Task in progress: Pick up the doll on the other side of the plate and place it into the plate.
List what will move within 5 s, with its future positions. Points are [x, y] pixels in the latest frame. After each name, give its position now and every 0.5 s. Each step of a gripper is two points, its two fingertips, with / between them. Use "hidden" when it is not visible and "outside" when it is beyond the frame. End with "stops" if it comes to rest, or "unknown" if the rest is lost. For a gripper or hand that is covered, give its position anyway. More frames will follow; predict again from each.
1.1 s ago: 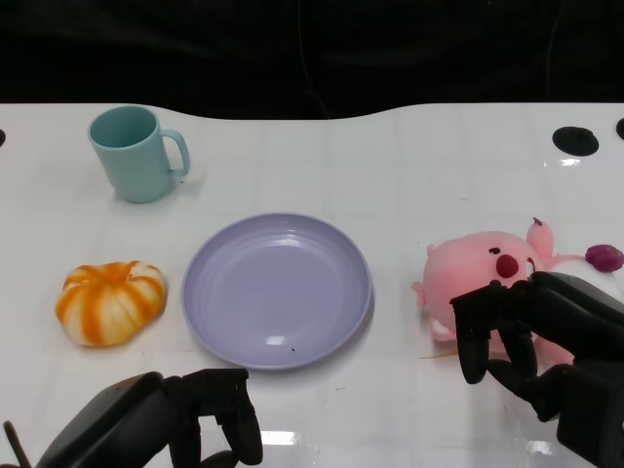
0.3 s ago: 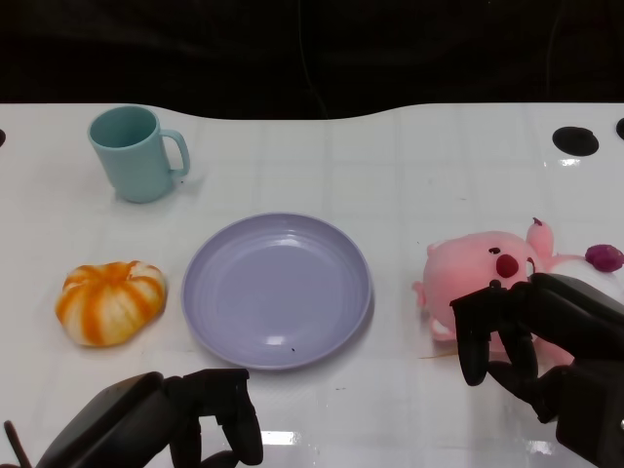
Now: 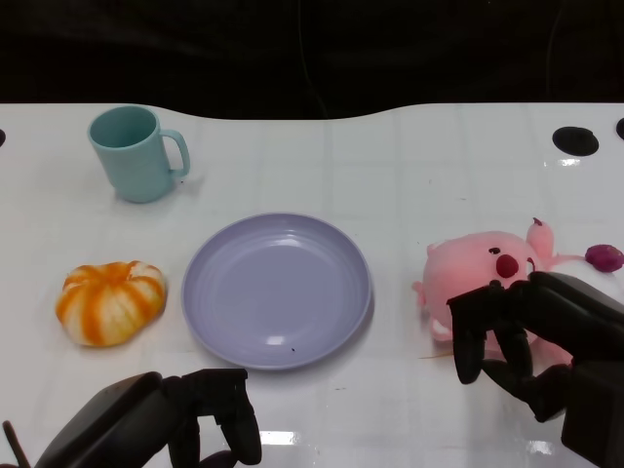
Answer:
pink plush doll: [538, 286] [538, 286] [538, 286] [538, 286] [532, 286] [525, 287] [518, 288] [486, 270] [454, 252] [422, 234] [341, 219]
left gripper: [232, 454]/[252, 461] [230, 452]/[251, 459] [232, 449]/[252, 456] [234, 449]/[254, 455] [235, 448]/[255, 455] [236, 447]/[256, 454] [237, 447]/[256, 453] [245, 448]/[265, 456] [253, 449]/[273, 459] [261, 450]/[282, 462] [266, 450]/[288, 463]
right gripper: [483, 364]/[466, 380] [465, 331]/[419, 286] [496, 314]/[449, 207] [501, 320]/[455, 213] [488, 315]/[450, 220] [471, 308]/[441, 228] [453, 301]/[433, 235] [424, 287]/[403, 220] [396, 273]/[373, 206] [367, 259]/[343, 191] [292, 251]/[259, 185]

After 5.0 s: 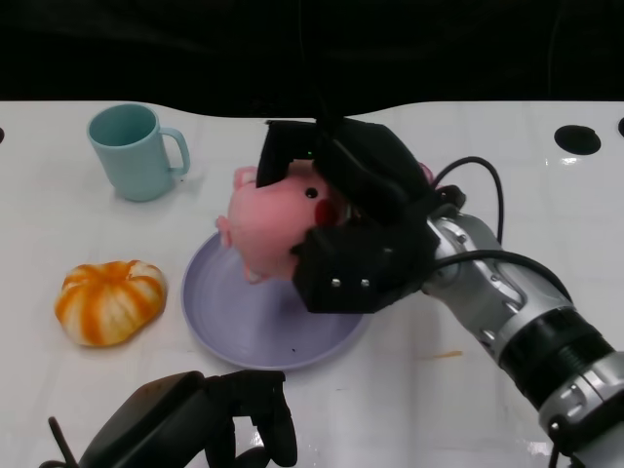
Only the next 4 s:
pink plush doll: [341, 219] [297, 252] [290, 267] stops
left gripper: [266, 450]/[288, 463] [263, 453]/[285, 466] [260, 454]/[282, 466] [256, 451]/[278, 463] [252, 447]/[273, 459] [248, 444]/[269, 454] [246, 443]/[267, 453] [242, 442]/[262, 452] [241, 438]/[259, 447]
right gripper: [292, 251]/[259, 185] [254, 279]/[204, 204] [239, 280]/[196, 179] [286, 294]/[245, 210] [333, 308]/[294, 241] [380, 322]/[343, 272] [448, 358]/[428, 359] [482, 390]/[463, 406] [482, 395]/[468, 411]

